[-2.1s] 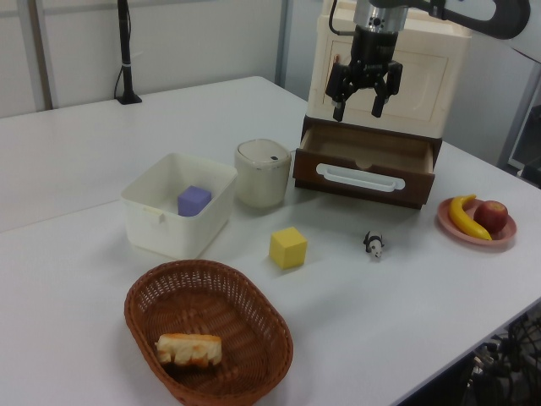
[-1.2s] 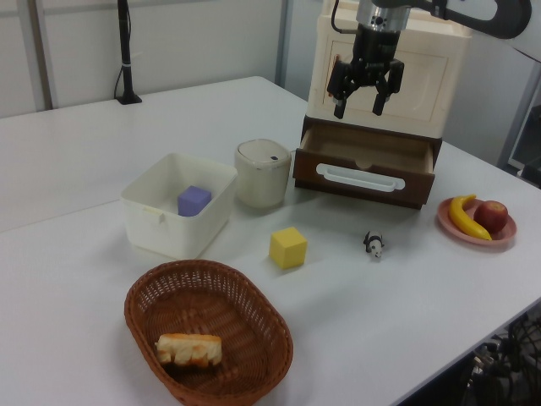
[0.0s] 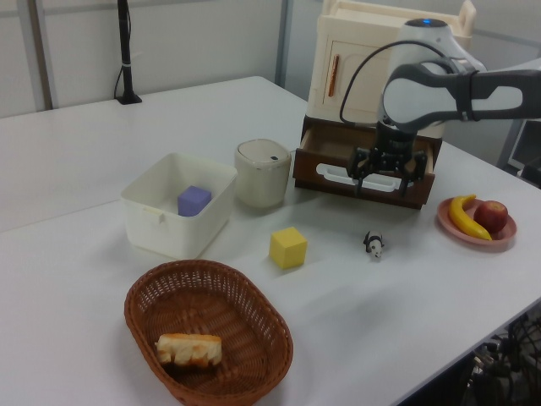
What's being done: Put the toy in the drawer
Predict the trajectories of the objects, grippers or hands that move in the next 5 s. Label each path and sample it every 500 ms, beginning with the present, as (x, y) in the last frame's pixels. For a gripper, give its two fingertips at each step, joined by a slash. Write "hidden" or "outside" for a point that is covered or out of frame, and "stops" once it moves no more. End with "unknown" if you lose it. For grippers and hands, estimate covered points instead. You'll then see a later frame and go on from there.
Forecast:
black and white panda toy: (374, 244) (374, 244) (374, 244) (374, 244) (374, 244) (374, 244) (374, 244) (375, 244) (371, 243) (352, 232) (330, 215)
gripper: (399, 194)/(358, 192) (403, 210)/(364, 207) (399, 213)/(361, 210) (389, 235)/(352, 234) (388, 237)/(352, 237) (390, 238)/(354, 239) (392, 240)/(356, 242) (383, 242)/(368, 244) (381, 242)/(367, 244) (361, 232)/(347, 235) (338, 214)/(323, 215)

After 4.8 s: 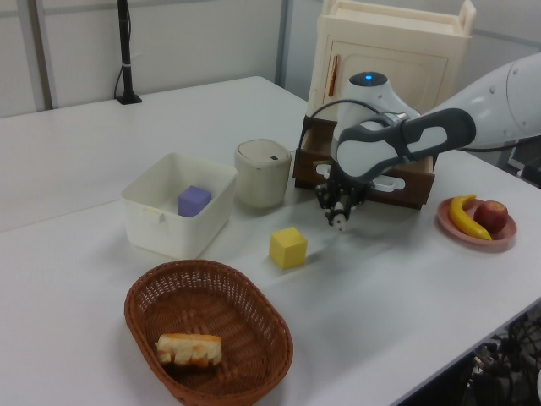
black and white panda toy: (337, 217) (317, 211) (309, 180) (318, 155) (346, 135) (371, 136) (374, 149) (367, 159) (364, 163) stops
gripper: (346, 216)/(332, 218) (324, 212)/(310, 213) (315, 180)/(300, 180) (320, 154)/(305, 154) (351, 134)/(336, 133) (381, 135)/(367, 133) (380, 149)/(366, 148) (382, 152)/(364, 151) (385, 151)/(361, 150) (383, 129)/(352, 127) (363, 133)/(325, 135)

